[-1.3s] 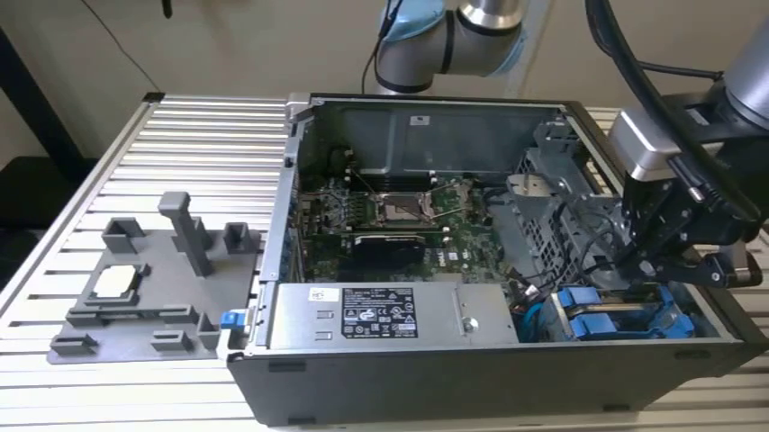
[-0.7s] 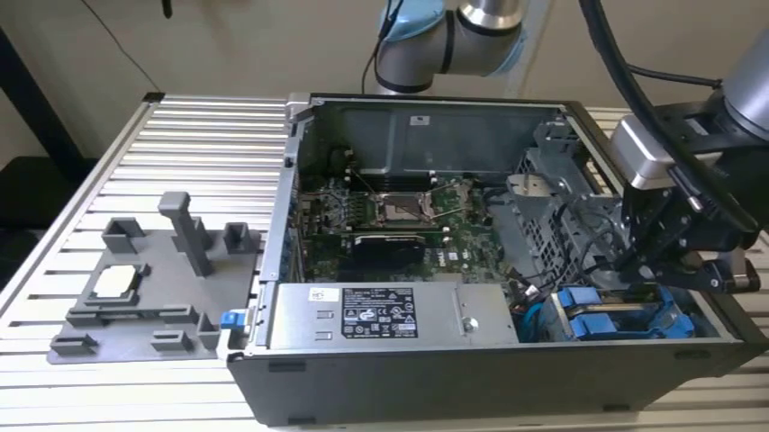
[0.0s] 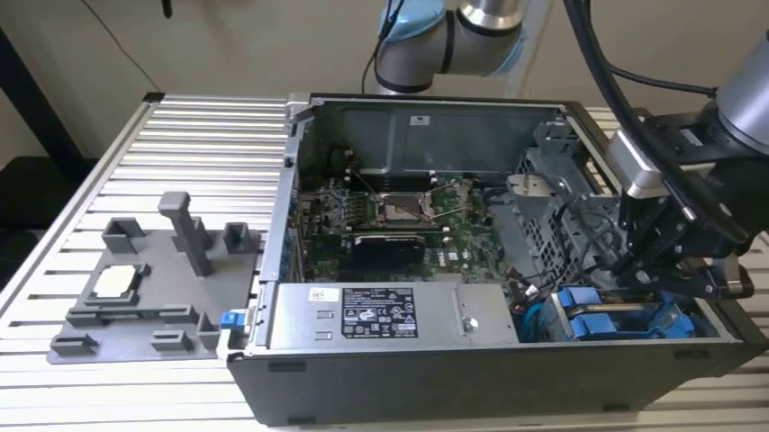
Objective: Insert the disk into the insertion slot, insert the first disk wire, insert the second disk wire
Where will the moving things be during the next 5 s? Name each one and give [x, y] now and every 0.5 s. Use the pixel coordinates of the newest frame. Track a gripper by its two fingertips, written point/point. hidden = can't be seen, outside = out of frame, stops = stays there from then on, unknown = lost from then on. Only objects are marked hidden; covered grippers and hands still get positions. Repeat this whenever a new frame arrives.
gripper: [621, 277]/[624, 283] [618, 280]/[621, 286] [616, 282]/[620, 288] [616, 283]/[619, 289] [616, 285]/[619, 290] [615, 285]/[618, 291] [615, 285]/[619, 290] [616, 285]/[619, 291] [614, 287]/[617, 293] [614, 287]/[617, 294] [610, 280]/[621, 301]

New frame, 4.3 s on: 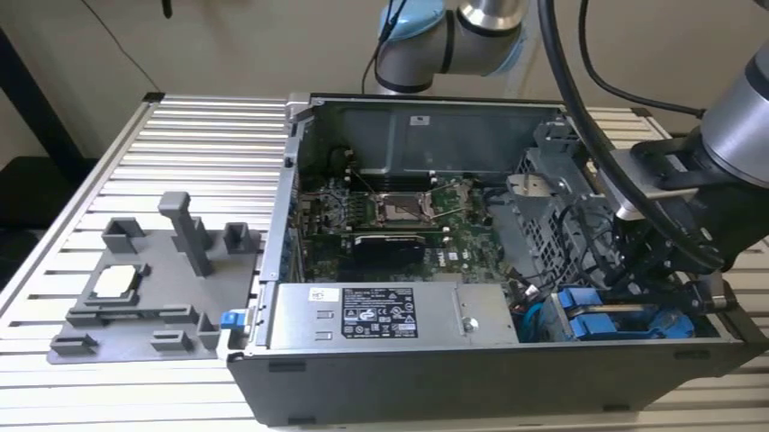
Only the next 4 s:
gripper: [614, 288]/[617, 293] [612, 284]/[618, 297] [608, 274]/[624, 306] [607, 271]/[625, 306] [615, 261]/[634, 297] [626, 247]/[646, 283] [640, 234]/[659, 266] [658, 230]/[665, 241] [663, 234]/[663, 235]

